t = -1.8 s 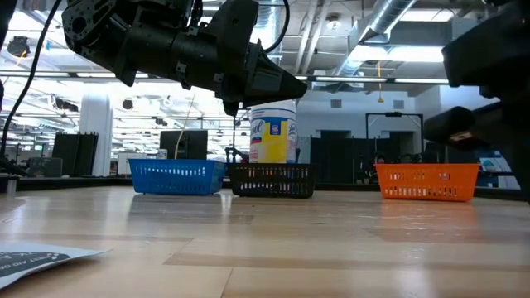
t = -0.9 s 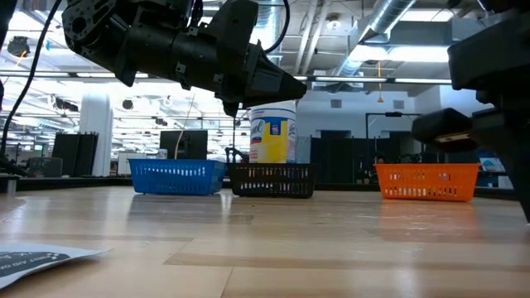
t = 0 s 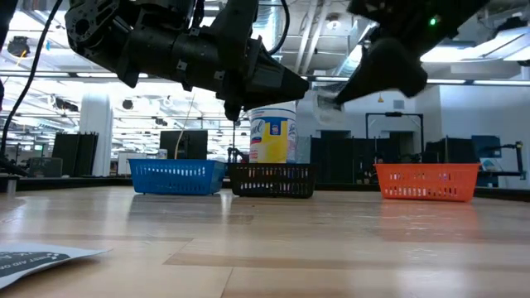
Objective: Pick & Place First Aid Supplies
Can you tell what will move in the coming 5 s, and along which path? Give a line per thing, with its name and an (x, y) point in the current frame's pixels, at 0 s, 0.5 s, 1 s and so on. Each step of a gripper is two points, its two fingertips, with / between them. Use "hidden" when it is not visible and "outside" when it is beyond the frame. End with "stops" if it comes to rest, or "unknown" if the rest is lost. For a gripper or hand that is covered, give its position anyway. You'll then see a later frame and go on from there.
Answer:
white packet with dark print: (330, 108) (314, 116) (298, 115) (294, 118) (290, 117) (290, 116) (289, 117) (290, 114) (291, 105) (295, 95) (294, 95)
robot's left gripper: (305, 93)/(308, 87) (301, 103)/(309, 91) (300, 104)/(306, 97) (300, 112)/(301, 111) (301, 112)/(301, 112) (301, 107)/(301, 107) (300, 109)/(300, 109) (299, 110)/(300, 110) (303, 101)/(303, 101) (306, 90)/(306, 90) (305, 93)/(305, 93)
robot's right gripper: (338, 98)/(338, 98) (325, 106)/(325, 106) (308, 92)/(308, 92) (310, 93)/(310, 92) (304, 99)/(304, 97) (301, 101)/(298, 102) (315, 105)/(314, 105) (321, 99)/(320, 99) (319, 99)/(316, 100) (307, 88)/(305, 90) (311, 90)/(311, 90)

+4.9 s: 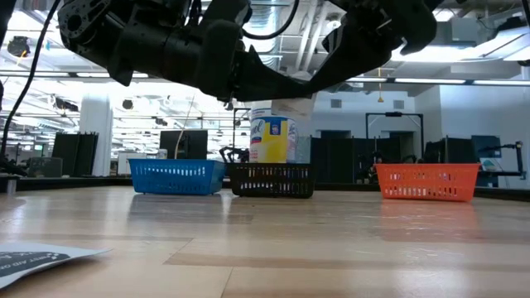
white packet with dark print: (294, 95) (294, 96) (294, 98) (292, 105) (280, 112) (269, 132) (263, 145) hidden hidden hidden hidden
robot's left gripper: (305, 91)/(305, 91) (305, 94)/(305, 94) (304, 96)/(304, 96) (302, 101)/(302, 101) (285, 111)/(285, 112) (275, 132)/(276, 132) (265, 134)/(269, 135) (279, 135)/(285, 133) (292, 114)/(293, 108) (156, 92)/(150, 71) outside
robot's right gripper: (310, 89)/(310, 89) (312, 87)/(312, 87) (315, 85)/(315, 85) (322, 90)/(320, 90) (323, 93)/(321, 93) (323, 93)/(321, 94) (323, 93)/(321, 94) (323, 95)/(321, 96) (343, 69)/(338, 72) (360, 62)/(355, 65) (367, 85)/(361, 87)

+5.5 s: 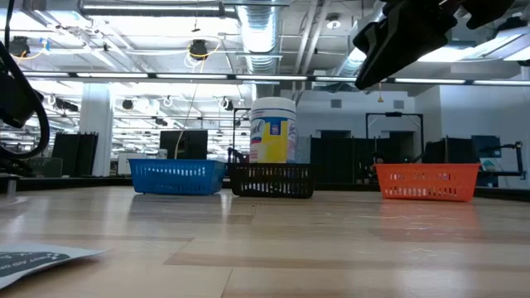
small packet with red label: hidden hidden hidden (256, 69) (262, 82) (270, 95) (272, 94) (277, 90) (283, 87) (293, 96) (298, 94)
robot's left gripper: outside outside (164, 139)/(164, 139) (255, 62)/(255, 62) (259, 77)/(259, 77) (262, 85)/(262, 85) (263, 83)/(263, 83) (264, 80)/(264, 80) (274, 71)/(274, 71) (275, 71)/(276, 70) (278, 75)/(284, 71)
robot's right gripper: (365, 84)/(359, 86) (364, 83)/(358, 85) (363, 83)/(357, 85) (298, 53)/(298, 58) (271, 71)/(274, 76) (269, 80)/(272, 85) (276, 70)/(278, 72) (276, 83)/(278, 85) (277, 86)/(278, 87) (293, 110)/(293, 110) (294, 103)/(294, 103)

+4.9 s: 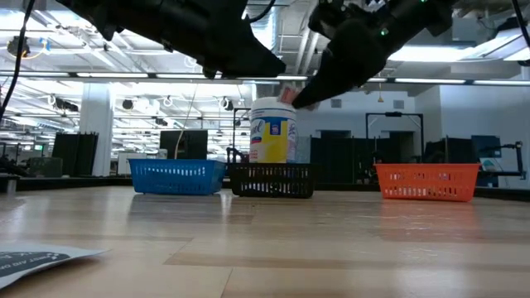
small packet with red label: (299, 98) (295, 79) (301, 77) (318, 81) (324, 79) (315, 71) (299, 72) (330, 88) (309, 60) (309, 59) (314, 43)
robot's left gripper: (279, 73)/(285, 70) (280, 80)/(286, 76) (283, 78)/(283, 77) (283, 78)/(283, 78) (292, 59)/(289, 51) (306, 52)/(298, 36) (306, 45)/(299, 30) (307, 51)/(305, 41) (306, 53)/(304, 42) stops
robot's right gripper: (294, 106)/(294, 106) (288, 82)/(288, 82) (291, 86)/(291, 86) (309, 107)/(309, 107) (322, 78)/(322, 78) (298, 56)/(298, 56) (293, 79)/(293, 79) (320, 99)/(320, 99) (302, 69)/(302, 69) (297, 74)/(297, 73) (303, 51)/(303, 51)

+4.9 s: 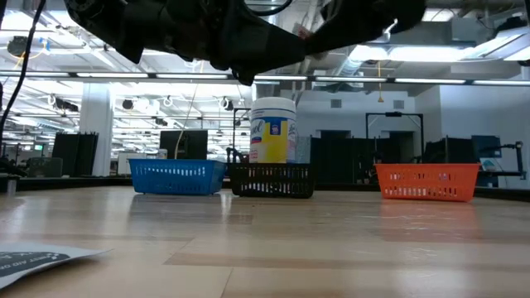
small packet with red label: (311, 41) (328, 48) (325, 40) (320, 30) (320, 31) (323, 31) (325, 31) (326, 37) (327, 43) (326, 45) (324, 47)
robot's left gripper: (305, 54)/(303, 46) (304, 62)/(305, 55) (305, 57)/(307, 51) (309, 37)/(310, 28) (308, 42)/(310, 34) (308, 38)/(310, 30) (310, 32)/(310, 27) (310, 31)/(310, 31) (309, 35)/(309, 35) (308, 40)/(308, 40) (308, 41)/(308, 41)
robot's right gripper: (300, 58)/(300, 58) (319, 58)/(319, 58) (316, 52)/(316, 52) (310, 41)/(310, 41) (310, 40)/(310, 40) (314, 38)/(314, 38) (314, 39)/(314, 39) (320, 51)/(320, 52) (320, 54)/(319, 55) (326, 61)/(324, 64) (327, 67)/(326, 68)

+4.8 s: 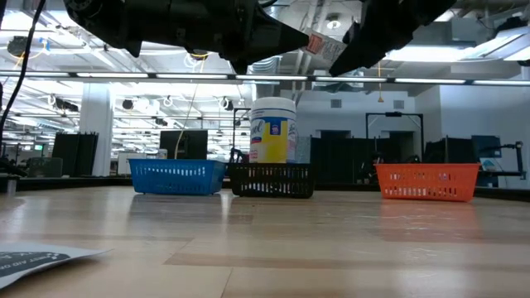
small packet with red label: (325, 46) (324, 49) (373, 97) (422, 145) hidden hidden hidden hidden hidden hidden hidden
robot's left gripper: (308, 41)/(308, 41) (308, 42)/(308, 42) (307, 44)/(307, 43) (307, 44)/(307, 43) (307, 44)/(308, 43) (307, 47)/(307, 46) (306, 48)/(307, 47) (307, 47)/(307, 46) (306, 53)/(306, 52) stops
robot's right gripper: (333, 72)/(331, 75) (330, 70)/(330, 70) (372, 107)/(372, 107) (433, 138)/(434, 136) (434, 145)/(435, 142) (454, 94)/(450, 95) outside outside outside outside outside

